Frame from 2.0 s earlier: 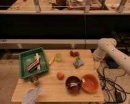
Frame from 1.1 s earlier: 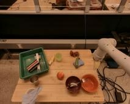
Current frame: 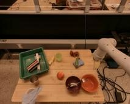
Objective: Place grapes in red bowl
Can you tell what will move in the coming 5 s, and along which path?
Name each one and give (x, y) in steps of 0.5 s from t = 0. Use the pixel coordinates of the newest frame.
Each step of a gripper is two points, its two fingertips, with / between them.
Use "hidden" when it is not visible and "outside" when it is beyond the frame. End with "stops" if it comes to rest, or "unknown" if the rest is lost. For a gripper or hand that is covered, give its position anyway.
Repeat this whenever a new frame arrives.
bunch of grapes: (74, 54) (74, 54) (74, 54) (74, 54) (74, 54) (74, 54) (74, 54) (74, 53) (77, 55) (81, 56) (85, 57)
green pepper: (77, 62) (77, 62) (77, 62) (77, 62) (77, 62) (77, 62) (77, 62) (77, 58) (76, 59) (76, 60) (75, 60)
robot's right gripper: (94, 68)/(90, 57) (93, 67)/(90, 56) (87, 59)/(84, 48) (83, 55)/(83, 44) (79, 55)/(80, 45) (79, 55)/(79, 45) (78, 57)/(78, 47) (78, 55)/(77, 51) (78, 53)/(78, 52) (81, 51)/(81, 51) (88, 54)/(87, 53)

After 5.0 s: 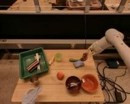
bunch of grapes: (85, 57) (92, 62) (99, 68) (102, 70) (103, 72) (107, 78) (106, 85) (102, 86) (100, 87) (98, 89) (95, 87)
robot's right gripper: (88, 54)/(87, 53) (97, 59)/(96, 58) (106, 64)/(105, 63) (106, 66)/(106, 65) (108, 68)/(107, 67) (112, 74)/(111, 73) (111, 81)/(110, 80) (107, 82)/(106, 82) (102, 83)/(101, 82) (98, 83)/(97, 83) (94, 81)/(93, 80)

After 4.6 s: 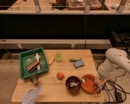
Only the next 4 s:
bunch of grapes: (97, 89) (94, 86) (93, 84) (97, 82) (98, 82) (99, 80) (99, 81) (98, 82) (97, 84)
red bowl: (90, 83) (90, 82) (89, 81) (90, 80) (92, 81) (93, 82) stops
robot's right gripper: (97, 83)/(96, 83) (94, 80)/(93, 79) (94, 76)/(94, 75) (99, 76)/(98, 75) (103, 77)/(102, 76) (104, 76)/(103, 75) (103, 76)/(101, 74) (106, 80)/(95, 73) (108, 81)/(93, 71)

